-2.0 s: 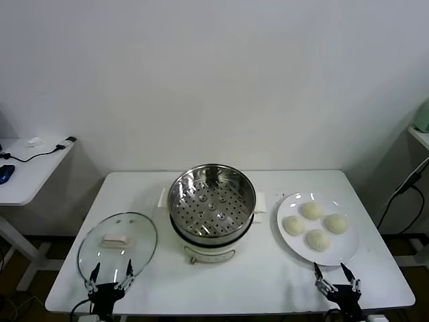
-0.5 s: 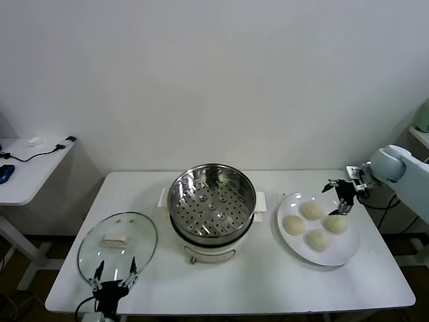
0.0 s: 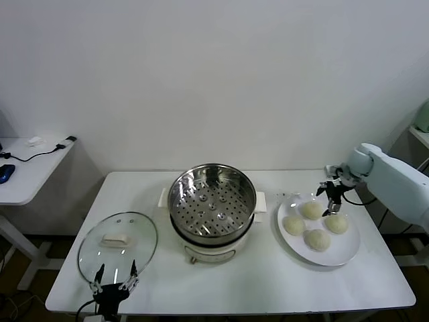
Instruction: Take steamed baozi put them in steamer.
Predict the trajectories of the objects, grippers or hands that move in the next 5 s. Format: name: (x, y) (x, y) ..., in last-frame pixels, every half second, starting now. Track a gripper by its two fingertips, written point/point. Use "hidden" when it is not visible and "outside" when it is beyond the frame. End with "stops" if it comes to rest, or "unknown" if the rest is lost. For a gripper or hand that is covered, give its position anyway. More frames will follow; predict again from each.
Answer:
white baozi: (312, 210) (310, 211) (312, 209) (286, 180) (239, 172) (218, 183) (212, 184) stops
right gripper: (316, 195)/(322, 215) (310, 199)/(316, 219) (310, 201)/(312, 215) (282, 172)/(290, 186) (231, 165)/(247, 174) (210, 177)/(228, 181) (204, 178)/(223, 182) (200, 170)/(223, 181) (257, 149)/(280, 165) (270, 171)/(286, 190) (283, 194)/(292, 214)

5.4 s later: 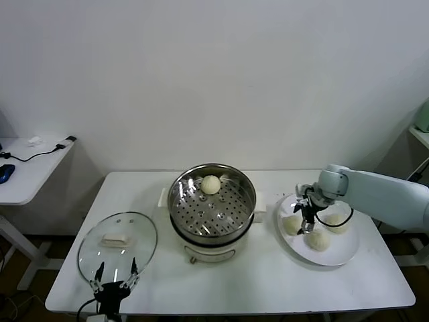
white baozi: (294, 225) (294, 223) (284, 199) (235, 198) (194, 199) (190, 202) stops
white baozi: (318, 240) (318, 240) (318, 240) (318, 240) (318, 240) (318, 240) (318, 240) (318, 240) (318, 240) (318, 240) (309, 213)
right gripper: (294, 212)/(298, 234) (294, 213)/(296, 231) (283, 190)/(286, 208) (234, 188)/(237, 207) (193, 189)/(196, 208) (188, 188)/(196, 209) (206, 168)/(214, 191) (300, 188)/(312, 213) (320, 217)/(330, 241) (318, 227)/(326, 250) (309, 202)/(316, 222)

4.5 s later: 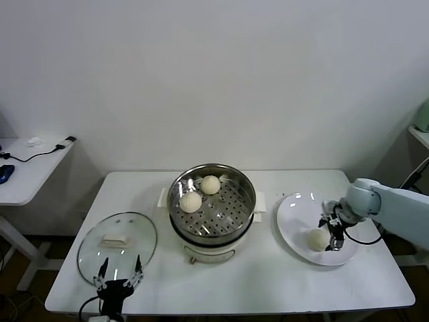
white baozi: (318, 240) (309, 213) (288, 185) (235, 197) (214, 225) (209, 226) stops
right gripper: (318, 227)/(326, 250) (309, 202)/(316, 222) (287, 174)/(296, 191) (228, 188)/(246, 198) (204, 217)/(225, 223) (194, 220)/(222, 227) (241, 162)/(265, 176) (320, 177)/(335, 199) (338, 204)/(347, 227) (337, 211)/(342, 232) (332, 209)/(334, 225)

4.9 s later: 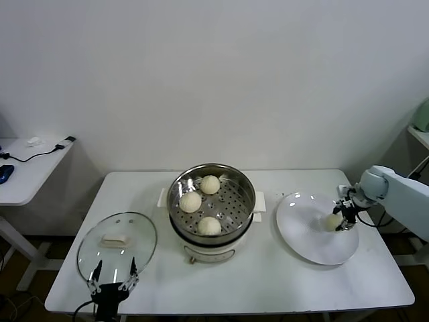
white baozi: (334, 223) (328, 199) (265, 172) (243, 183) (233, 201) stops
left gripper: (101, 260)/(133, 256) (104, 256)/(136, 254) (106, 253)/(138, 251) (106, 254)/(138, 251) (106, 255)/(138, 252) (104, 253)/(136, 250) (100, 249)/(132, 246) (96, 245)/(126, 245) (94, 241)/(118, 246) (91, 237)/(110, 246) (97, 233)/(109, 245)
right gripper: (333, 213)/(336, 230) (327, 191)/(329, 206) (265, 163)/(266, 179) (243, 174)/(244, 190) (233, 191)/(234, 209) (235, 185)/(237, 207) (250, 145)/(245, 166) (271, 150)/(269, 166) (295, 183)/(304, 193) (319, 217)/(340, 220) (330, 235)/(356, 236)

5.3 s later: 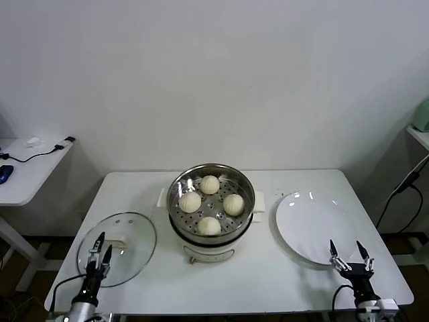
glass lid with white handle: (117, 250) (117, 250) (117, 250) (106, 240) (105, 230) (144, 217) (183, 203) (207, 196) (210, 198) stops
left gripper: (104, 231)/(111, 244) (108, 223)/(113, 241) (109, 227)/(111, 241) (97, 219)/(99, 232) (96, 210)/(97, 221) (134, 196)/(135, 207) (173, 181)/(174, 192) (198, 173)/(199, 184) (203, 176)/(204, 186) (206, 177)/(206, 188) (204, 176)/(205, 190)
right gripper: (331, 240)/(357, 241) (330, 241)/(357, 243) (327, 244)/(353, 246) (328, 243)/(354, 245) (328, 243)/(354, 245) (326, 245)/(353, 246) (325, 247)/(351, 248) stops

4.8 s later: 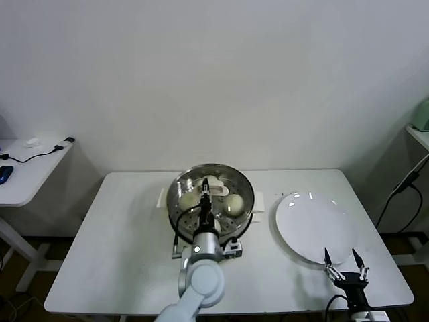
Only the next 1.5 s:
left gripper: (206, 178)/(206, 190) (201, 174)/(204, 191) (176, 169)/(197, 187) (128, 196)/(157, 204)
right gripper: (325, 248)/(353, 248) (322, 248)/(349, 248) (321, 243)/(348, 244) (319, 241)/(347, 242)

